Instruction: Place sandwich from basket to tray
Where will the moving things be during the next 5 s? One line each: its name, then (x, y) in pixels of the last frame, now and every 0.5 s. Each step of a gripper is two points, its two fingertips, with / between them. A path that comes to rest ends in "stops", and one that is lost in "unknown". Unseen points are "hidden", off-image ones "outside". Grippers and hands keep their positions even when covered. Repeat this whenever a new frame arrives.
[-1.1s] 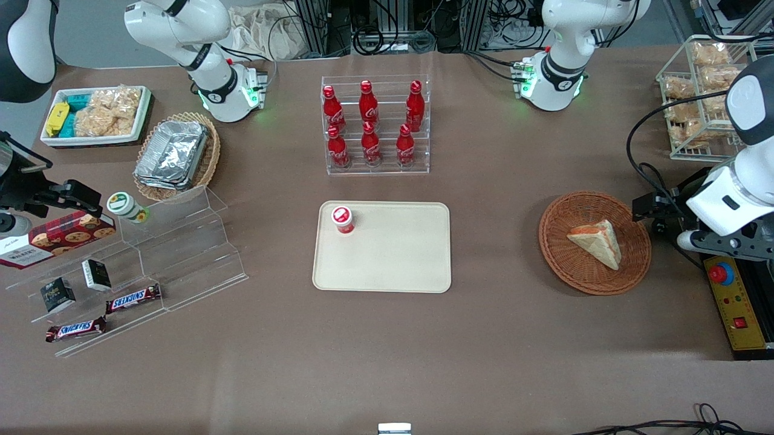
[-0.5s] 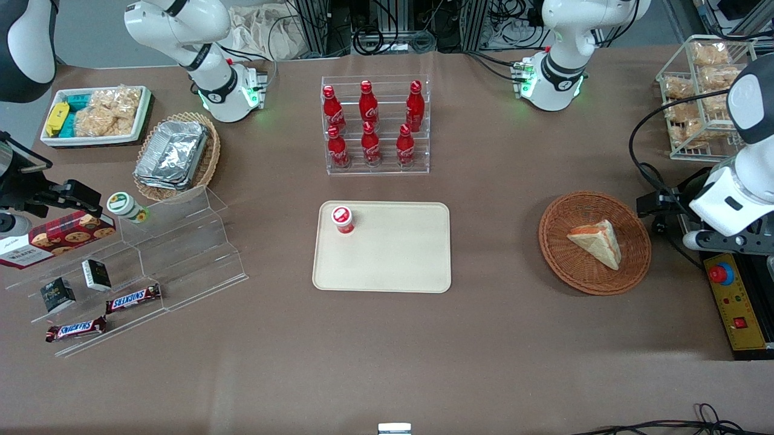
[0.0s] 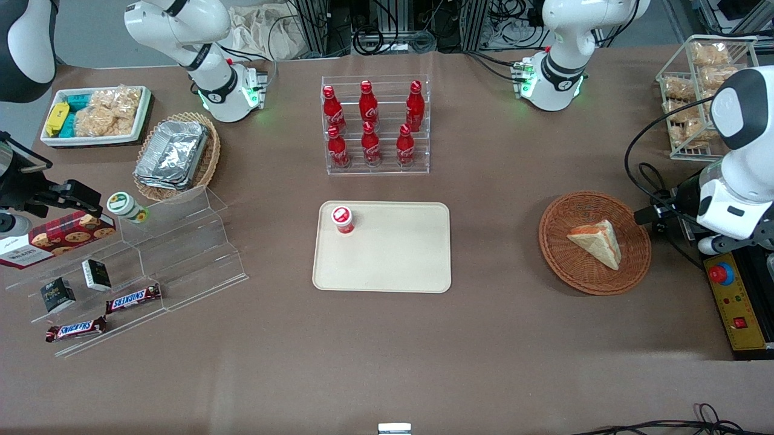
triangular sandwich: (599, 242) (599, 242) (599, 242) (599, 243) (599, 244) (602, 243) (609, 242) (581, 244) (519, 249) (457, 255) (424, 255)
gripper: (639, 227)/(677, 215) (626, 237)/(651, 213) (615, 246)/(629, 216) (600, 248)/(613, 220) (597, 243)/(611, 215) (598, 247)/(607, 228) (618, 244)/(623, 235) (588, 234)/(595, 230) (476, 223)/(484, 223) (427, 247)/(433, 247) (417, 248)/(435, 247)

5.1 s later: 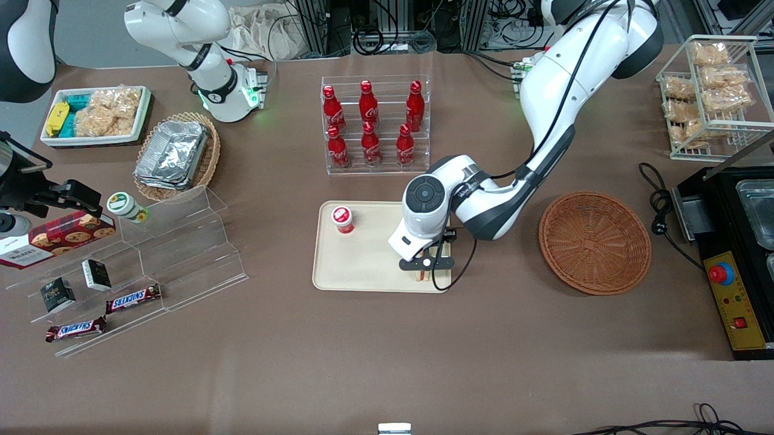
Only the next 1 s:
gripper: (416, 248)/(436, 247) (428, 261)/(463, 256) (496, 248)/(538, 245)

